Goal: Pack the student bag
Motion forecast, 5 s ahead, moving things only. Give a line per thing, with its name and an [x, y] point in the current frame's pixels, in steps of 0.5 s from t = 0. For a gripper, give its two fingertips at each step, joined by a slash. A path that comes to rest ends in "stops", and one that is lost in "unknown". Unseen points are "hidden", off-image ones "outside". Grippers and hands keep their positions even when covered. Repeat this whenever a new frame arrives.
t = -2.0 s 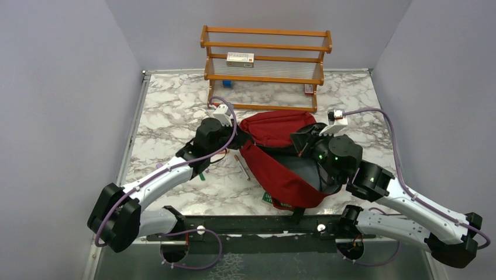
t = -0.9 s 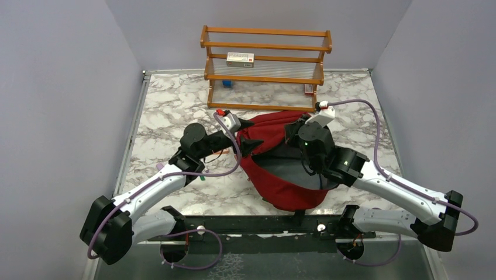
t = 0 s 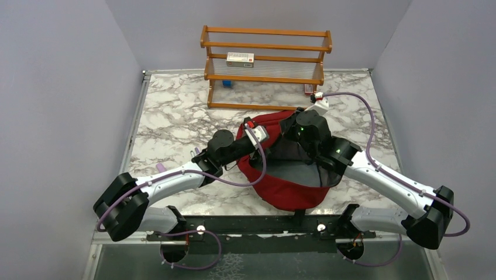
red backpack: [287, 160] [287, 160] [286, 160] [285, 160] [285, 160] [285, 160] [285, 160] [284, 160] [298, 127] [269, 113] [240, 98]
robot's left gripper: [267, 128]/[279, 147] [268, 132]/[269, 133] [272, 129]/[272, 129] [272, 129]/[273, 129] [274, 128]/[274, 128] [274, 127]/[274, 127] [274, 127]/[275, 127] [274, 127]/[274, 127] [283, 92]/[283, 92] [285, 62]/[286, 62] [241, 56]/[242, 56]
robot's right gripper: [281, 121]/[283, 121] [290, 126]/[298, 129] [311, 159]/[325, 171] [310, 183]/[326, 196] [310, 178]/[325, 193] [306, 179]/[322, 195] [309, 190]/[323, 207] [310, 193]/[313, 198] [325, 139]/[325, 139] [337, 98]/[337, 98] [283, 92]/[283, 92]

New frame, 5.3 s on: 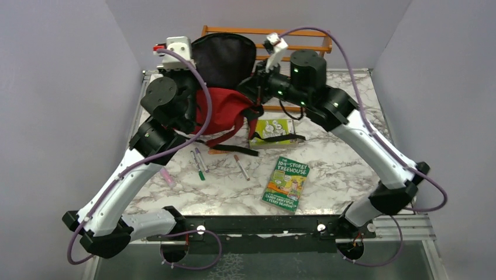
red backpack: [222, 90] [214, 106] [205, 122] [197, 138] [197, 138] [196, 138] [196, 138] [196, 139] [195, 142] stops
robot's left gripper: [190, 56]/[190, 56] [158, 81]/[158, 81] [169, 121]/[170, 120] [176, 133]/[176, 133] [183, 128]/[183, 128] [182, 123]/[182, 123] [181, 122]/[181, 122] [182, 129]/[182, 129] [181, 144]/[181, 144] [171, 151]/[171, 150] [156, 162]/[167, 149]
robot's right gripper: [237, 88]/[237, 88] [203, 105]/[203, 105] [238, 128]/[239, 128] [237, 127]/[241, 125] [242, 117]/[250, 105] [217, 132]/[218, 115] [210, 133]/[210, 122] [212, 103]/[212, 103] [210, 112]/[209, 107] [216, 110]/[217, 104] [224, 111]/[227, 105]

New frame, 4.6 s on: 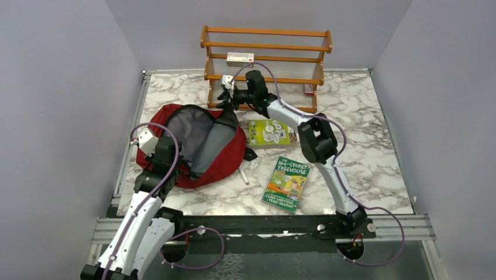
robot's left gripper: [169, 153]/[171, 152] [152, 160]/[164, 146] [165, 132]/[181, 126] [186, 129]/[205, 130] [197, 135]/[216, 143] [191, 139]/[207, 148] [195, 142]/[200, 145] [190, 133]/[190, 133] [174, 125]/[174, 125] [180, 121]/[188, 119] [223, 116]/[237, 118]
robot's right gripper: [215, 108]/[217, 101] [226, 106]/[230, 101] [228, 106]/[235, 103] [228, 142]/[234, 140] [233, 149]/[239, 148] [233, 150]/[240, 148] [234, 151]/[240, 149] [236, 146]/[242, 144] [238, 143]/[246, 141] [258, 133]/[269, 132] [287, 150]/[302, 154]

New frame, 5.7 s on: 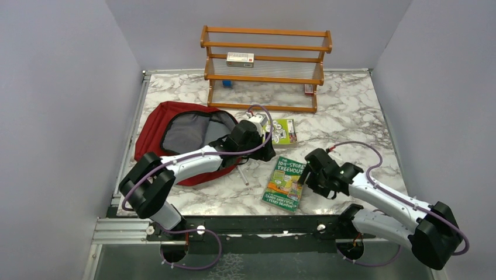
green Treehouse paperback book: [286, 184] [285, 182] [284, 181] [283, 179] [277, 174] [278, 175] [277, 174] [277, 172] [277, 171] [279, 170] [285, 165]
robot's left gripper: [263, 150]/[276, 154] [267, 158]/[279, 162] [264, 168]/[277, 171] [269, 172]/[281, 176] [256, 167]/[270, 170] [249, 165]/[264, 167] [252, 165]/[266, 167] [258, 168]/[272, 170] [263, 170]/[273, 171] [268, 169]/[273, 169] [280, 159]/[283, 161]
robot's right gripper: [300, 181]/[314, 189] [297, 185]/[301, 190] [297, 186]/[298, 187] [298, 185]/[299, 186] [290, 177]/[291, 178] [291, 176]/[300, 183] [292, 179]/[292, 179] [291, 179]/[291, 179] [291, 179]/[291, 179] [291, 179]/[291, 179] [304, 163]/[312, 170]

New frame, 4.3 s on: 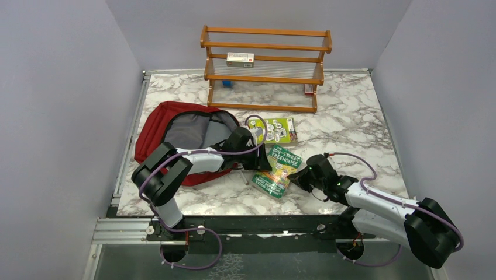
green Treehouse paperback book: [277, 171] [283, 169] [279, 148] [258, 124] [253, 133] [256, 135] [259, 138] [266, 130] [273, 122] [278, 117] [280, 117]
robot's left gripper: [266, 170]/[273, 170] [276, 166]/[279, 167] [277, 144]/[280, 147] [245, 120]/[248, 124] [244, 133]/[246, 138] [247, 135]/[248, 140] [250, 133]/[251, 138] [240, 114]/[248, 127] [207, 116]/[222, 122] [194, 133]/[208, 140] [191, 137]/[199, 142]
robot's right gripper: [291, 179]/[291, 179] [297, 176]/[302, 181] [306, 147]/[318, 150] [285, 132]/[301, 120] [278, 126]/[284, 104] [276, 139]/[273, 119] [272, 138]/[270, 131] [274, 137]/[274, 133] [287, 119]/[290, 117] stops

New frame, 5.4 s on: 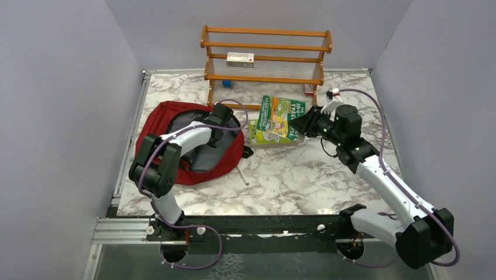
red backpack: [190, 142] [194, 139] [196, 138] stops
green Treehouse paperback book: [281, 118] [265, 118] [243, 123] [221, 125] [201, 125] hidden hidden hidden hidden [186, 129] [186, 129]
robot's left gripper: [195, 137]/[195, 137] [197, 123]/[197, 123] [198, 118]/[198, 118] [197, 120]/[197, 120] [197, 116]/[197, 116] [196, 116]/[196, 116] [196, 117]/[196, 117] [195, 117]/[195, 117] [193, 117]/[193, 117] [187, 116]/[187, 116] [186, 116]/[195, 116]
robot's right gripper: [290, 121]/[294, 121] [280, 117]/[283, 119] [249, 127]/[252, 130] [229, 123]/[232, 125] [206, 128]/[208, 130] [188, 129]/[191, 131] [187, 130]/[193, 133] [189, 129]/[200, 133] [203, 131]/[216, 134] [232, 120]/[247, 119] [288, 118]/[303, 122]

